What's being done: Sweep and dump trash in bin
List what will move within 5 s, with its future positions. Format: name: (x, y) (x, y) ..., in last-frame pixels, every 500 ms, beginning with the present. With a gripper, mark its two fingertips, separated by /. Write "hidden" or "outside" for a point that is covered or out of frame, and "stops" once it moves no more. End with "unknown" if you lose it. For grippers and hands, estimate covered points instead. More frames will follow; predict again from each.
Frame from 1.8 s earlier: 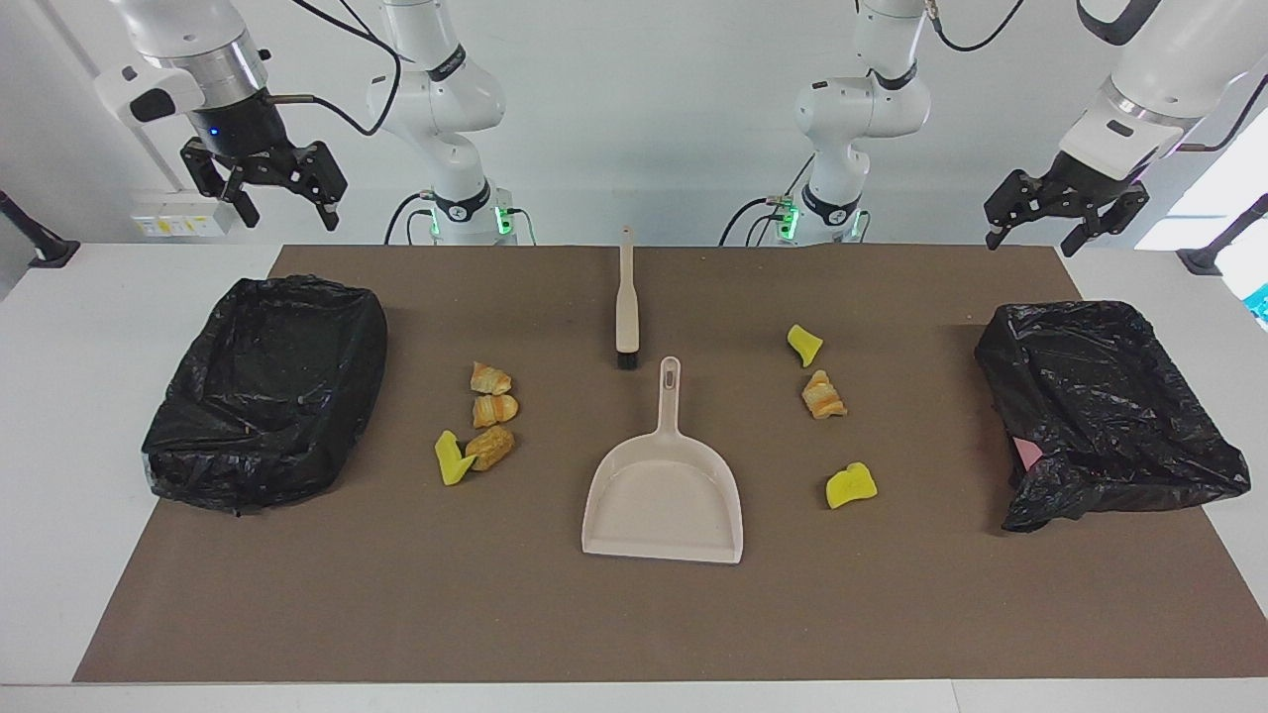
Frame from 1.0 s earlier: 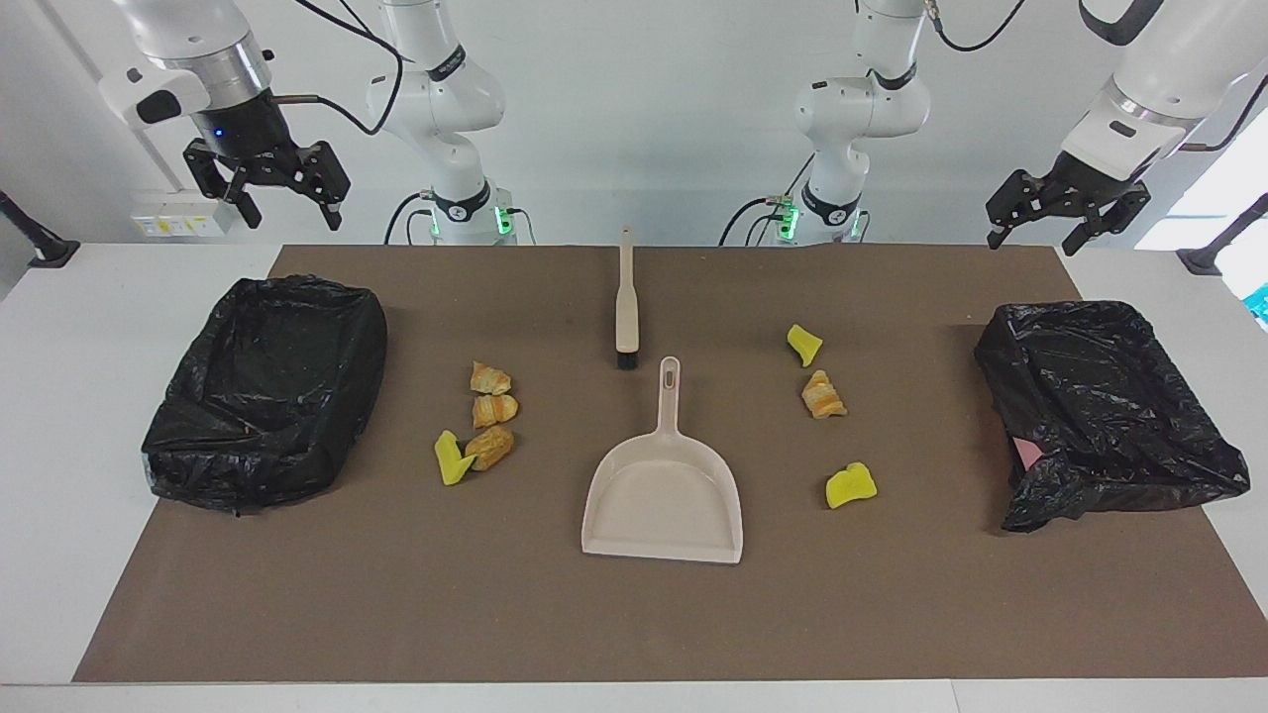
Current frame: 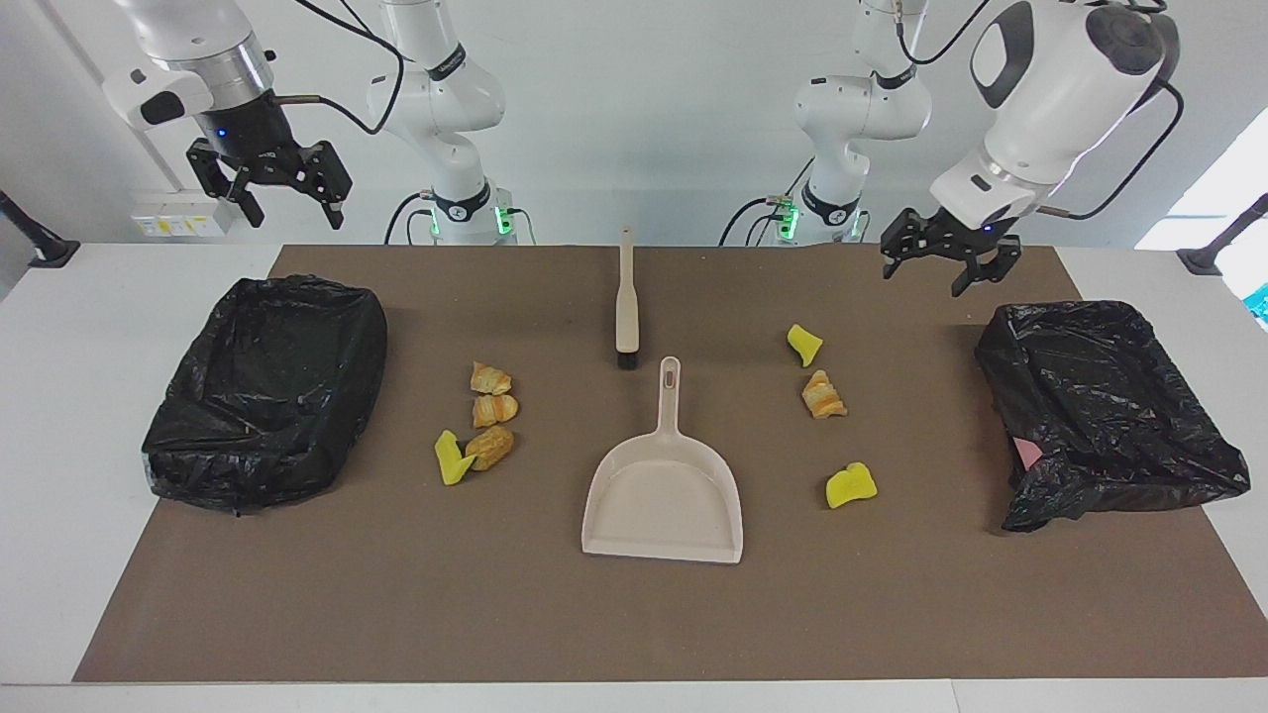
beige hand brush: (626, 303) (626, 303) (626, 303) (626, 303) (626, 304) (634, 304) (690, 297) (759, 303) (802, 302) (814, 312) (843, 359)
yellow-green sponge piece: (804, 345) (804, 345) (804, 345) (804, 345) (804, 345) (804, 345) (804, 345) (804, 345) (804, 345) (804, 346) (804, 384)
striped croissant piece: (822, 396) (822, 396) (822, 396) (822, 396) (822, 396) (822, 396) (822, 396) (822, 396) (822, 396) (822, 396) (821, 422)
robot's left gripper: (887, 275)/(951, 291) (777, 296)/(835, 313) (669, 295)/(719, 308) (609, 268)/(655, 280) (609, 269)/(646, 278) (633, 271)/(646, 274) (695, 253)/(709, 253) (749, 264)/(762, 260) (767, 269)/(776, 260) (787, 314)/(795, 306) (809, 346)/(818, 339)
robot's right gripper: (261, 223)/(334, 225) (260, 223)/(334, 225) (262, 219)/(335, 222) (264, 219)/(336, 222) (264, 218)/(336, 220) (264, 217)/(336, 220) (287, 219)/(359, 220) (439, 291)/(507, 293) (574, 376)/(634, 380) (623, 402)/(678, 406) (642, 391)/(696, 393)

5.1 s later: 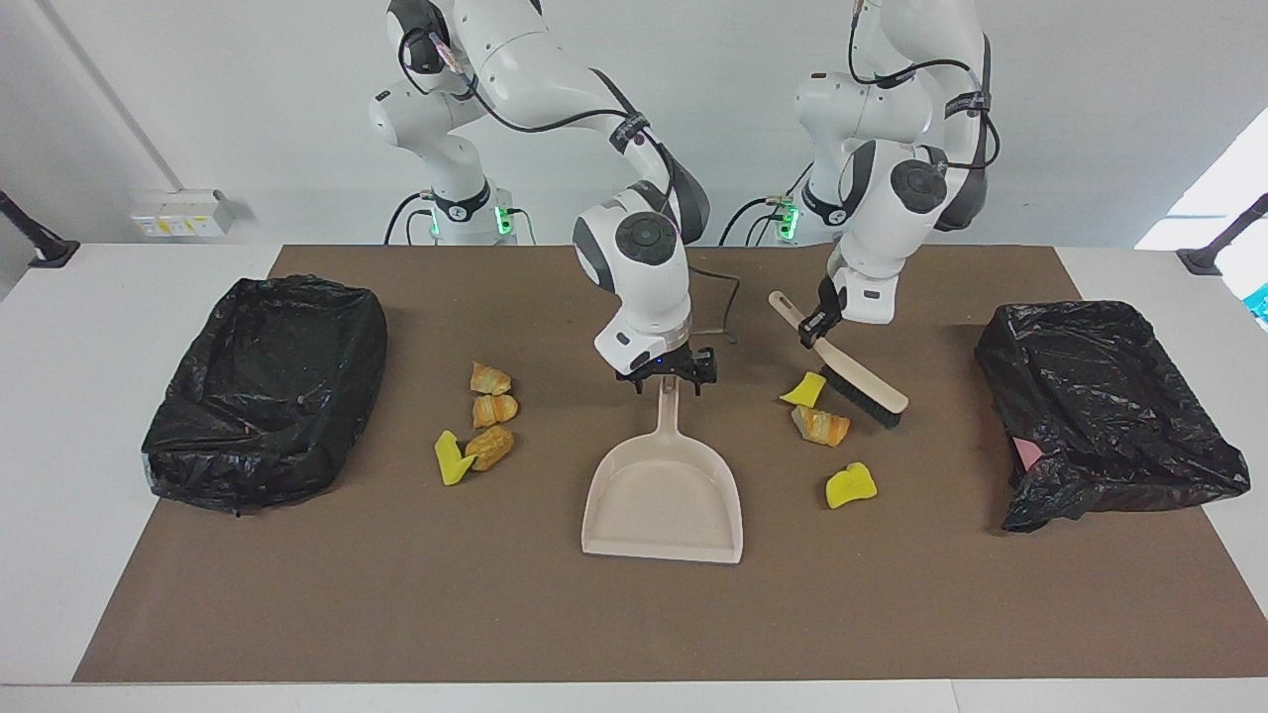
beige hand brush: (848, 366) (892, 382) (892, 380) (889, 393) (903, 408) (893, 429) (862, 424) (806, 400) (764, 376) (796, 349) (817, 331)
beige dustpan: (664, 485) (665, 484) (652, 479) (631, 406) (642, 386) (682, 371) stops
yellow-green sponge piece: (804, 390) (824, 394) (824, 394) (824, 394) (824, 394) (824, 394) (824, 394) (805, 382) (786, 369) stops
striped croissant piece: (820, 426) (818, 426) (818, 426) (818, 426) (818, 426) (818, 425) (814, 423) (774, 396) (735, 372) (710, 361) (699, 356)
yellow sponge piece: (850, 485) (850, 485) (850, 485) (850, 485) (850, 485) (845, 482) (815, 463) (764, 425) (720, 398) (687, 384) (674, 378)
robot's left gripper: (816, 350)/(825, 343) (853, 351)/(863, 345) (859, 342)/(872, 340) (874, 361)/(888, 360) (881, 386)/(896, 386) (885, 393)/(900, 397) (848, 382)/(862, 388) (792, 350)/(804, 358) (754, 328)/(766, 336) (793, 303)/(807, 303) (794, 288)/(806, 285)
robot's right gripper: (640, 393)/(692, 394) (652, 394)/(672, 395) (587, 377)/(606, 371) (535, 346)/(547, 331) (573, 347)/(579, 330) (601, 356)/(607, 341) (602, 355)/(607, 340) (601, 355)/(606, 340) (600, 355)/(605, 340) stops

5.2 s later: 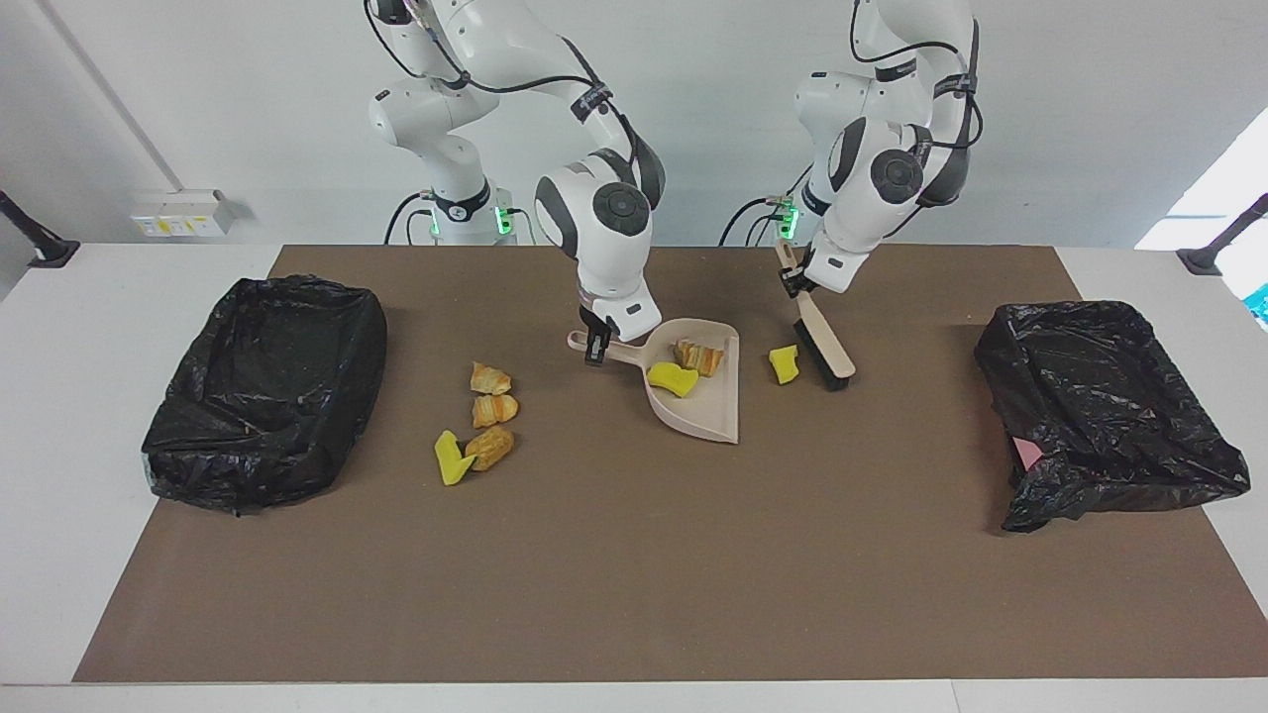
beige hand brush: (818, 329) (746, 341) (735, 350) (777, 358) (774, 349) (680, 293) stops
beige dustpan: (684, 376) (684, 376) (684, 376) (661, 388) (614, 382) (361, 317) (233, 309) (225, 309) (212, 309) (230, 308) (230, 303)
yellow-green sponge piece: (785, 364) (732, 371) (708, 388) (691, 400) (640, 396) (384, 329) (258, 330) (296, 354) (298, 377) stops
striped croissant piece: (699, 356) (694, 357) (678, 358) (659, 368) (612, 362) (378, 291) (261, 291) (310, 316) (331, 326) stops
yellow sponge piece: (674, 378) (674, 380) (685, 405) (663, 418) (604, 414) (331, 347) (198, 337) (225, 343) (235, 341) (267, 336) (285, 333)
robot's left gripper: (790, 296)/(801, 292) (716, 307)/(728, 307) (710, 318)/(723, 317) (751, 328)/(763, 326) (717, 302)/(730, 300) (660, 266)/(672, 264) (663, 263)/(676, 261) (668, 286)/(710, 276) (727, 324)/(771, 312) (812, 353)/(863, 347) (887, 344)/(944, 345)
robot's right gripper: (596, 362)/(599, 347) (595, 362)/(599, 347) (595, 362)/(598, 347) (572, 367)/(578, 352) (480, 323)/(490, 308) (264, 266)/(280, 252) (112, 242)/(131, 229) (97, 246)/(112, 231) (83, 248)/(94, 231) (123, 251)/(130, 231) (151, 253)/(155, 232)

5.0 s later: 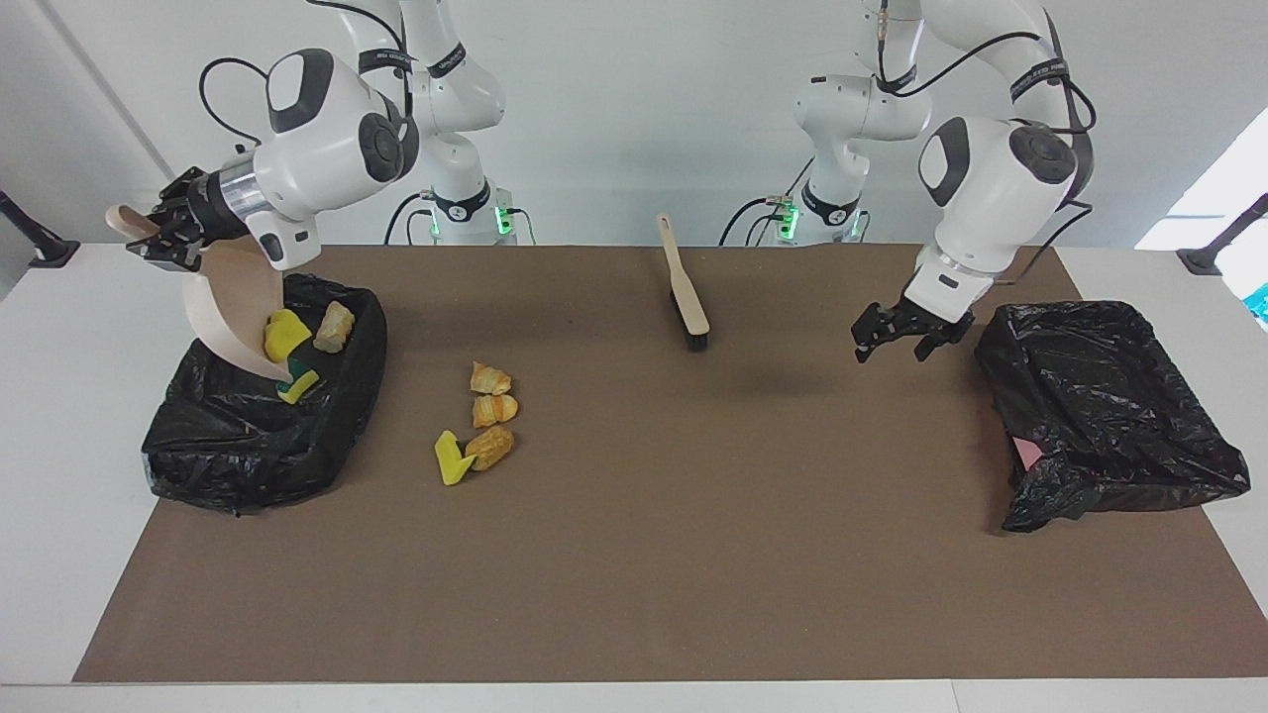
beige dustpan: (230, 303) (247, 299) (333, 299) (410, 338) (555, 392) (656, 439) (700, 473) stops
yellow sponge piece: (285, 333) (313, 353) hidden (313, 353) stops
robot's left gripper: (887, 344)/(944, 345) (948, 296)/(1013, 301) (964, 274)/(1032, 279) (967, 274)/(1034, 278) (968, 273)/(1034, 277) (970, 274)/(1036, 277) (969, 274)/(1036, 278) (959, 276)/(1026, 281) (946, 290)/(1014, 296) (881, 325)/(948, 330) (752, 393)/(812, 392)
robot's right gripper: (151, 253)/(155, 232) (126, 193)/(138, 176) (221, 194)/(241, 185) (384, 255)/(406, 251) (539, 299)/(560, 297) (650, 354)/(670, 353) (682, 388)/(701, 386) (684, 383)/(703, 381) (675, 375)/(714, 369) (644, 296)/(697, 285) (644, 247)/(690, 233)

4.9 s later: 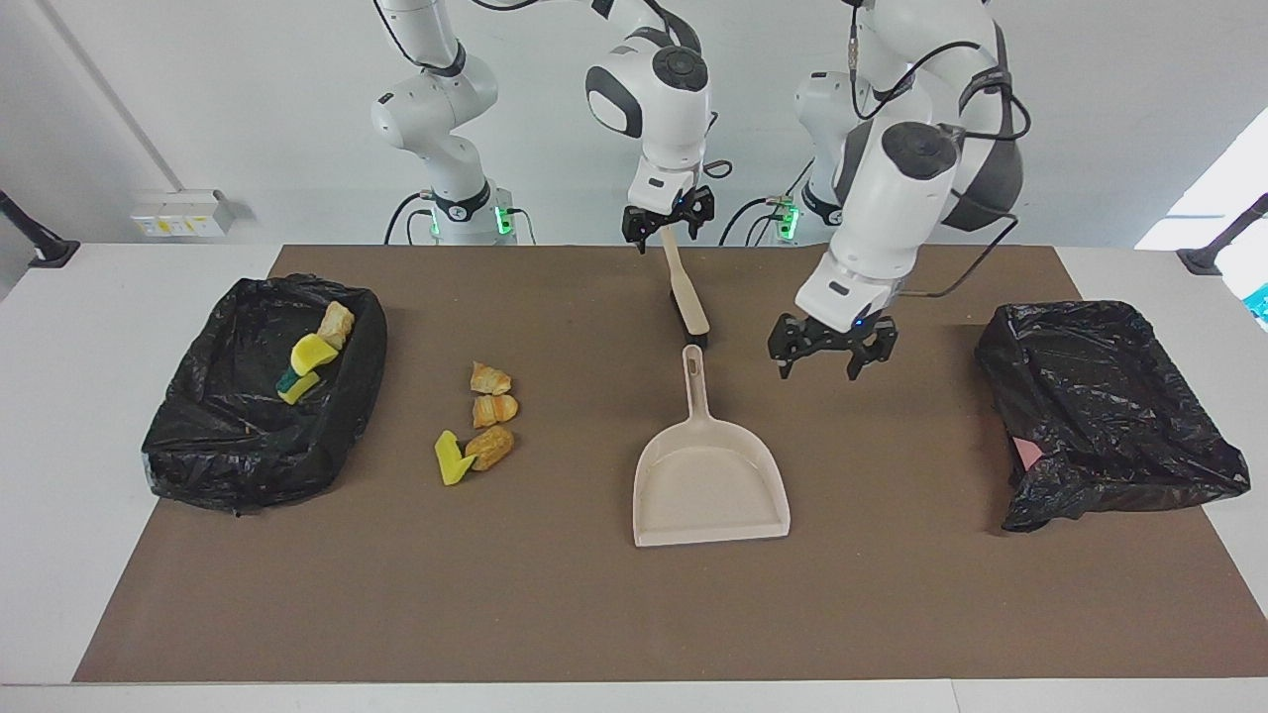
beige hand brush: (685, 291) (685, 291) (685, 291) (684, 291) (684, 291) (596, 310) (483, 354) (411, 398) (441, 403) (504, 396) (574, 371)
beige dustpan: (709, 473) (709, 473) (709, 473) (713, 472) (721, 470) (791, 452) (807, 430) (771, 408) (728, 393) (683, 381) (655, 375)
croissant end piece: (489, 378) (489, 378) (489, 378) (489, 378) (489, 378) (489, 378) (489, 378) (489, 378) (489, 378) (508, 372) (527, 365)
small croissant piece: (493, 410) (493, 410) (493, 410) (493, 410) (493, 410) (493, 410) (493, 410) (494, 410) (495, 408) (538, 396) (604, 375)
brown bread piece: (489, 448) (489, 448) (489, 448) (489, 448) (489, 448) (489, 448) (489, 448) (493, 446) (506, 442) (557, 422) (637, 391)
notched yellow sponge piece: (452, 459) (452, 459) (452, 459) (452, 459) (452, 459) (452, 459) (452, 459) (456, 458) (472, 455) (535, 440) (617, 415)
robot's left gripper: (770, 384)/(831, 384) (688, 400)/(743, 399) (674, 393)/(723, 392) (690, 395)/(708, 394) (711, 384)/(730, 382) (784, 365)/(804, 363) (828, 339)/(849, 345) (836, 328)/(852, 340) (790, 332)/(801, 345) (735, 329)/(743, 342) (719, 333)/(726, 346)
robot's right gripper: (644, 248)/(690, 235) (649, 259)/(692, 246) (650, 264)/(690, 253) (664, 265)/(677, 262) (661, 266)/(673, 263) (590, 258)/(604, 257) (465, 313)/(480, 313) (380, 363)/(396, 360) (426, 366)/(441, 362) (487, 359)/(501, 356) (568, 334)/(580, 329)

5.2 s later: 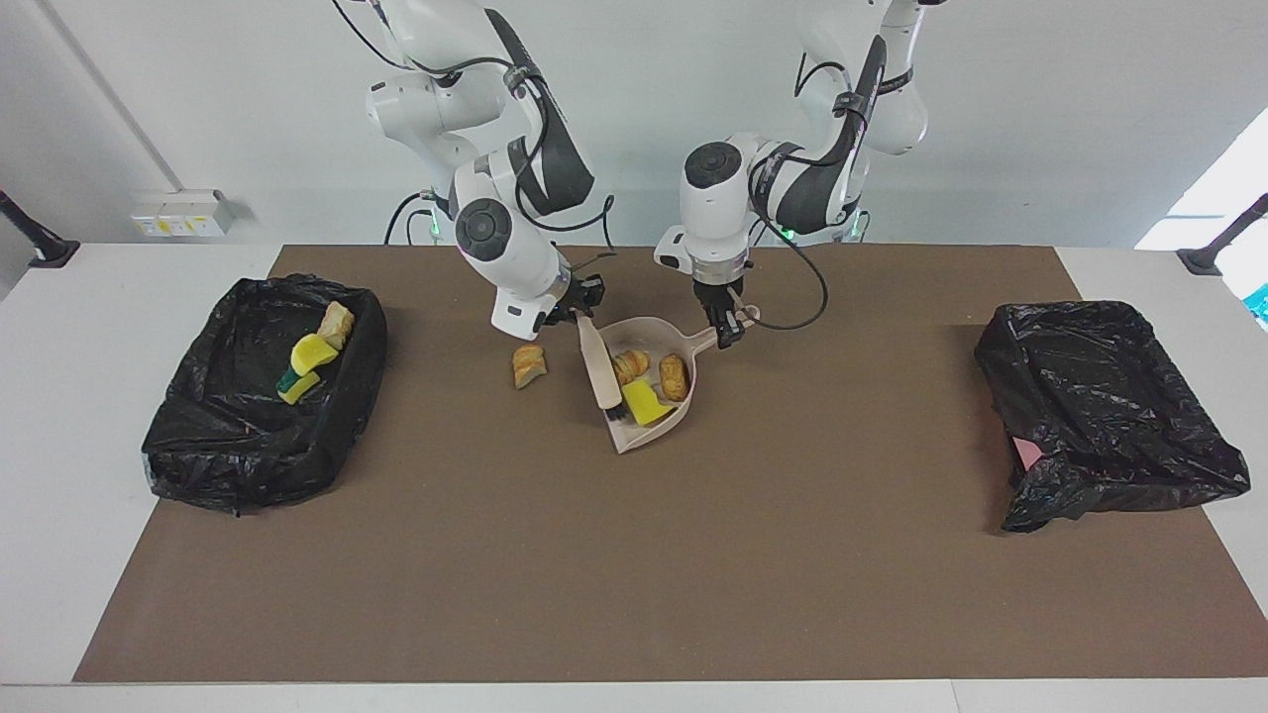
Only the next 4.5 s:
beige hand brush: (596, 356) (495, 337) (494, 341) (522, 328) (547, 310) (546, 249) (600, 240) (619, 258) (621, 272) (620, 274)
beige dustpan: (652, 374) (644, 378) (636, 374) (637, 377) (642, 384) (684, 409) (732, 411) (785, 396) (898, 383) (988, 357)
croissant end piece: (529, 364) (529, 364) (531, 363) (564, 363) (604, 364) (643, 388) (687, 386) (735, 370) (843, 354) (932, 328)
small croissant piece: (630, 366) (622, 368) (617, 364) (626, 368) (639, 374) (682, 398) (730, 396) (782, 380) (892, 367) (981, 344)
brown bread piece: (674, 376) (667, 380) (661, 376) (661, 384) (664, 395) (713, 420) (768, 424) (824, 411) (934, 400) (1022, 377)
notched yellow sponge piece: (646, 402) (639, 404) (632, 399) (631, 404) (632, 412) (681, 438) (730, 442) (785, 429) (895, 416) (983, 388)
robot's left gripper: (715, 335)/(722, 347) (710, 341)/(717, 353) (704, 337)/(710, 349) (703, 337)/(709, 349) (710, 347)/(716, 359) (755, 372)/(765, 384) (830, 356)/(842, 371) (920, 338)/(934, 354) (1038, 333)/(1052, 350) (1138, 304)/(1152, 320)
robot's right gripper: (576, 318)/(588, 312) (466, 287)/(481, 285) (477, 299)/(490, 298) (557, 294)/(569, 291) (541, 271)/(555, 268) (540, 187)/(555, 187) (598, 211)/(611, 210) (614, 234)/(626, 233) (613, 244)/(625, 243) (603, 245)/(642, 242)

